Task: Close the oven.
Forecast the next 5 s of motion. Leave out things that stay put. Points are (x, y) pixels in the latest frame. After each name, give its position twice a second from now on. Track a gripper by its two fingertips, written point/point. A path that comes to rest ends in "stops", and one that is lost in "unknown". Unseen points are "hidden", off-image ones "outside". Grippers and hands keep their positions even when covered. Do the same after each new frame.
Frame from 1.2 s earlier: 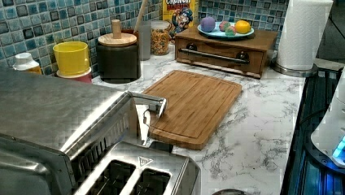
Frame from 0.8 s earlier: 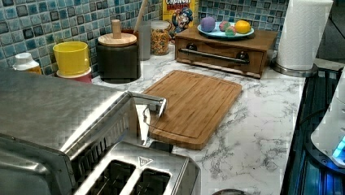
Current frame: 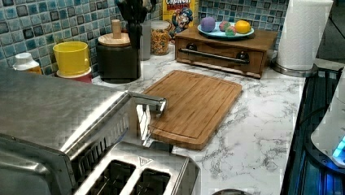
black robot gripper: (137, 51)/(134, 47) (137, 61)/(134, 57) (127, 58)/(125, 55) (132, 73)/(130, 70) (136, 93)/(133, 91) (134, 100)/(131, 98) (129, 96)/(126, 94) (125, 97)/(122, 95) (126, 101)/(123, 99) (129, 102)/(127, 100) (130, 99)/(127, 96)

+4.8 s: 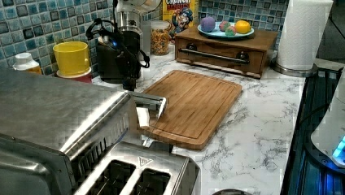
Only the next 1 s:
toaster oven glass door: (116, 114) (115, 112) (112, 107)
black robot gripper: (130, 101)/(127, 99) (129, 95)/(127, 93) (125, 82)/(122, 80)

